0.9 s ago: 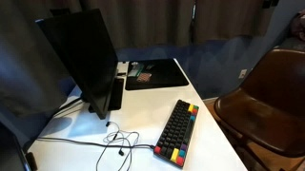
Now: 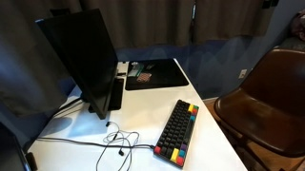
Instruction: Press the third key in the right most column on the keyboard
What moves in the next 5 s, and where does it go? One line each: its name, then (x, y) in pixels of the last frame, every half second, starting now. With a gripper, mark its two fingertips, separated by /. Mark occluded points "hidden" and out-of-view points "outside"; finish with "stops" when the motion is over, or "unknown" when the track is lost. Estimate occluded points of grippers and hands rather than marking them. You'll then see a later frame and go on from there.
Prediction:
gripper: (274, 6)/(266, 8) (258, 29)/(248, 32) (236, 60)/(220, 63) (233, 66)/(216, 70) (221, 81)/(202, 83) (203, 97)/(192, 96) (192, 99)/(191, 99) (190, 101)/(189, 101) (189, 102)/(188, 102) stops

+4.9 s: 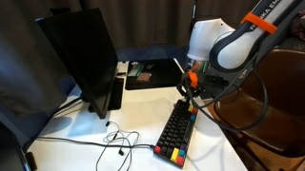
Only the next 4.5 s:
gripper: (188, 102)/(187, 102) (188, 102)/(187, 102) (189, 103)/(188, 103) (189, 103)/(188, 103) (189, 103)/(188, 103) (189, 102)/(188, 102) (191, 100)/(187, 100) (199, 91)/(185, 93) (206, 71)/(190, 77) (215, 58)/(203, 65)

